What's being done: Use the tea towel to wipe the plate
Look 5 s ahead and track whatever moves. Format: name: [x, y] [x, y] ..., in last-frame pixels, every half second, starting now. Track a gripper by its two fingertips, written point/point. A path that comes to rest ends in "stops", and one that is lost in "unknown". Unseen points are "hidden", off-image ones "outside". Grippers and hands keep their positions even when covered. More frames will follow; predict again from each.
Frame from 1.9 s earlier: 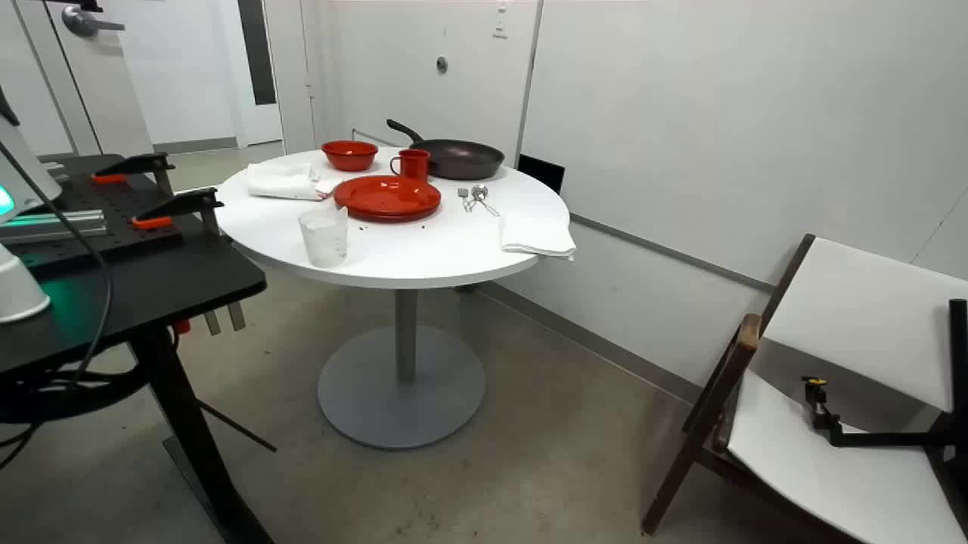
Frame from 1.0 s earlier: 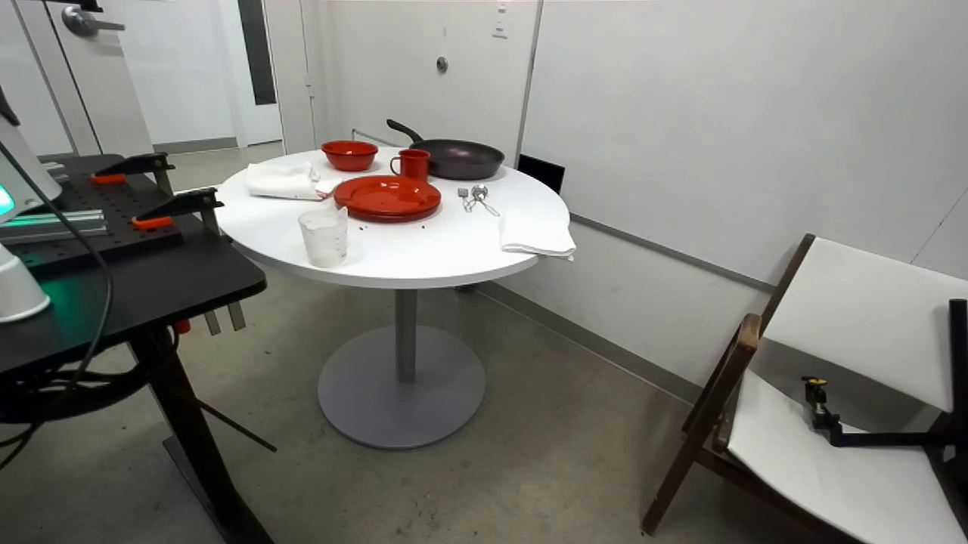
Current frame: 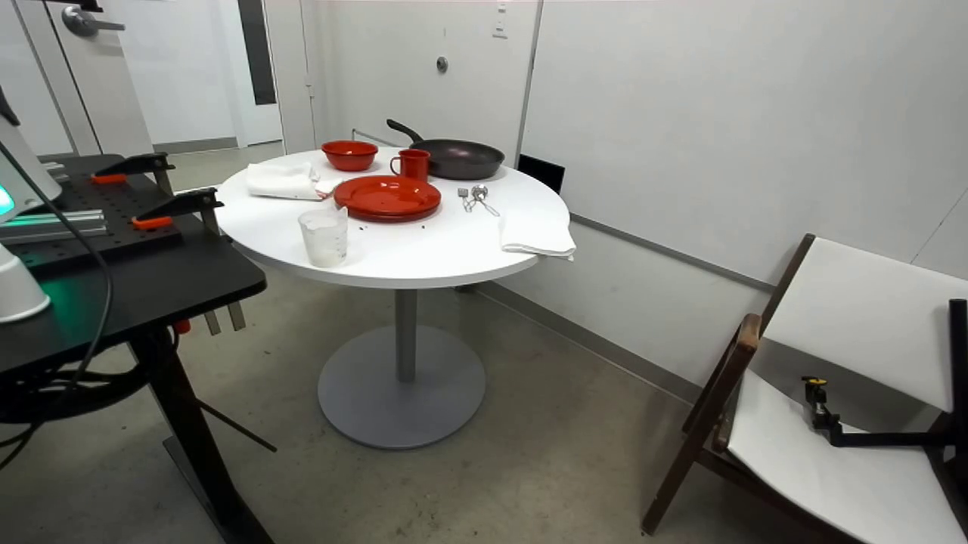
gripper: outside outside outside [238, 1]/outside [236, 25]/[187, 17] [259, 50]/[219, 43] [276, 90]/[247, 83] [296, 125]/[277, 116] [307, 144]/[294, 133] [297, 161]/[289, 148] [279, 174]/[273, 161]

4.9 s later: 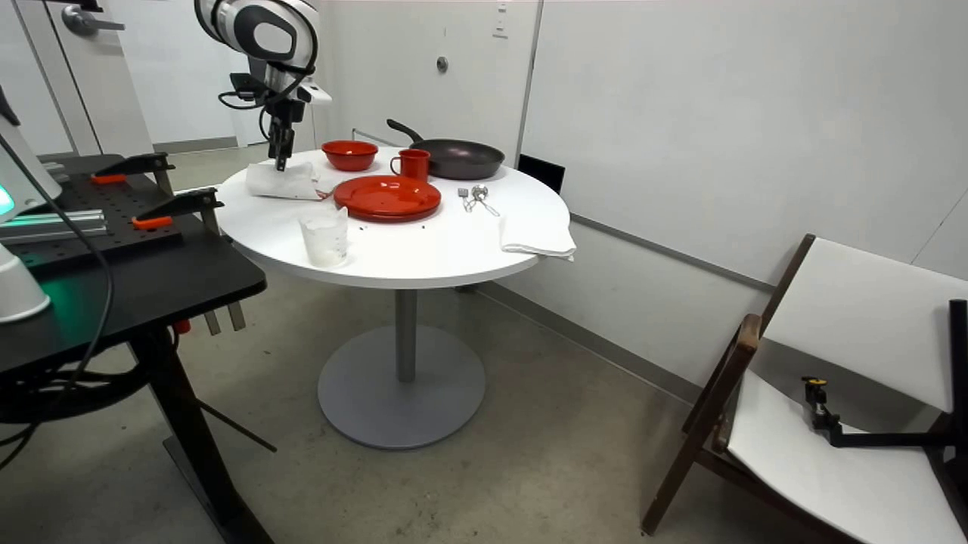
gripper: [281, 172]/[275, 159] [260, 189]/[255, 175] [254, 184]/[248, 168] [254, 184]/[249, 169] [262, 182]/[258, 166] [270, 183]/[265, 167] [279, 189]/[275, 172] [282, 197]/[280, 182] [284, 194]/[283, 188] [284, 191]/[283, 189] [289, 170]/[288, 169]

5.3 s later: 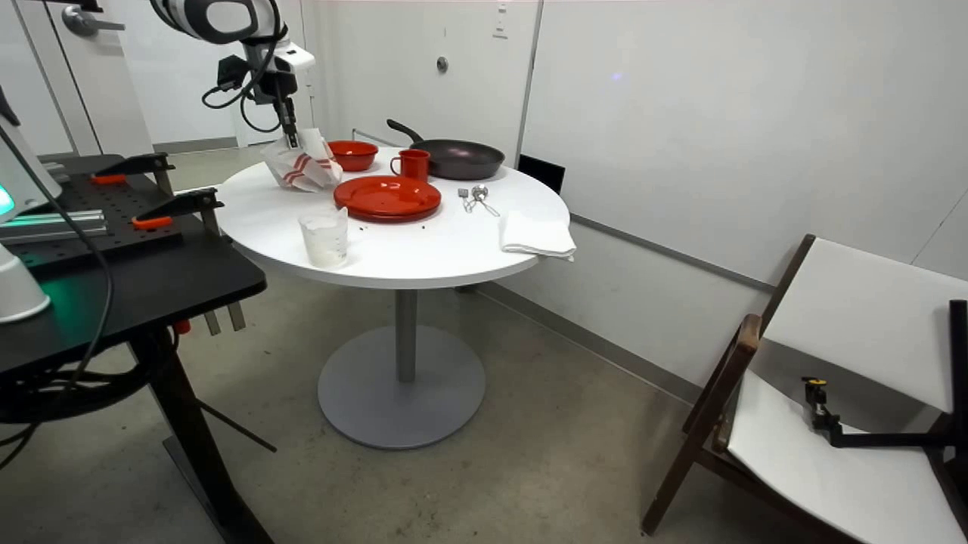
white tea towel with red stripes: [301, 163] [329, 148] [345, 147] [353, 153] [362, 159] [366, 170] [367, 183] [380, 186] [378, 187] [371, 187] [364, 188]
gripper: [295, 148]/[295, 146] [313, 119]/[313, 118] [340, 116]/[340, 114] [340, 119]/[340, 117] [354, 139]/[355, 138] [358, 148]/[359, 146] [353, 181]/[355, 179] [362, 192]/[363, 190] [370, 200]/[371, 198] [353, 199]/[354, 198] [351, 200]/[352, 199]

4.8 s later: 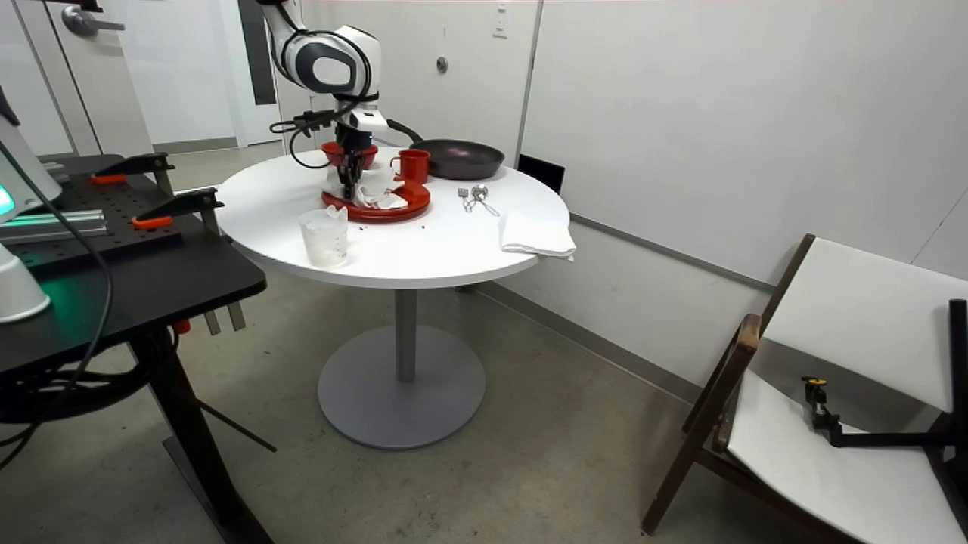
gripper: [349, 199]/[350, 198] [353, 203]/[354, 203] [358, 203]/[359, 202] [370, 192]/[370, 191] [372, 197]/[372, 197] [352, 202]/[352, 201] [333, 190]/[334, 189] [343, 182]/[344, 180] [366, 190]/[367, 189] [370, 197]/[371, 196] [356, 205]/[357, 205]

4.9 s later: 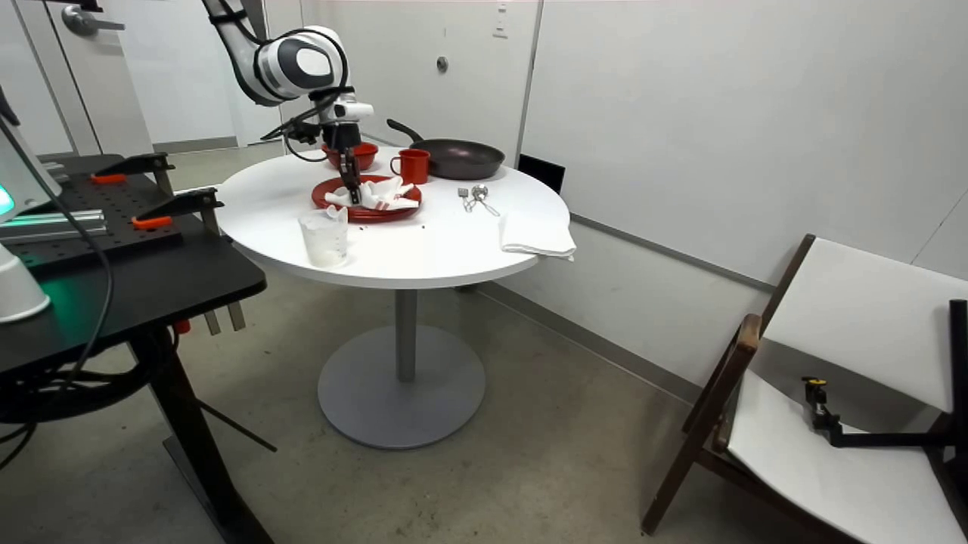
white tea towel with red stripes: [372, 193] [358, 189] [352, 182] [352, 180] [363, 188] [367, 189] [371, 190] [356, 188] [348, 181] [358, 185] [360, 189]
gripper: [358, 205]/[358, 205] [345, 201]/[346, 200] [326, 182]/[327, 180] [331, 183]/[332, 181] [350, 197]/[351, 196] [359, 198]/[360, 197] [356, 203]/[357, 202] [343, 199]/[344, 198] [332, 188]/[333, 186] [346, 198]/[347, 197] [347, 203]/[347, 202]

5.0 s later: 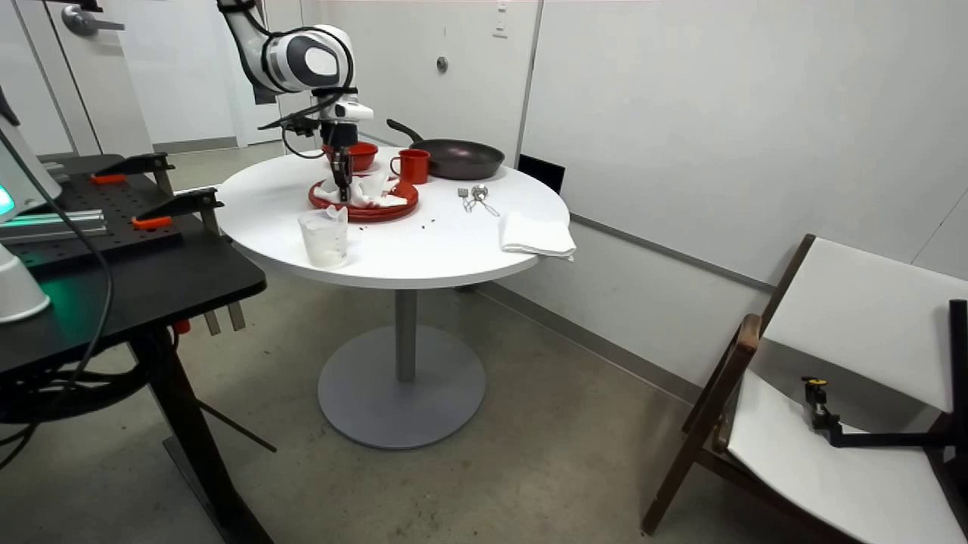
white tea towel with red stripes: [360, 189] [351, 184] [350, 180] [364, 178] [377, 179] [374, 184] [360, 182] [341, 177] [321, 172] [291, 162] [273, 150]
gripper: [347, 203]/[347, 202] [334, 197]/[335, 196] [330, 183]/[331, 181] [352, 188]/[352, 186] [367, 193]/[367, 192] [366, 198]/[366, 197] [343, 195]/[344, 193] [314, 184]/[315, 182] [302, 177]/[303, 175] [287, 151]/[287, 149] [269, 126]/[268, 124]

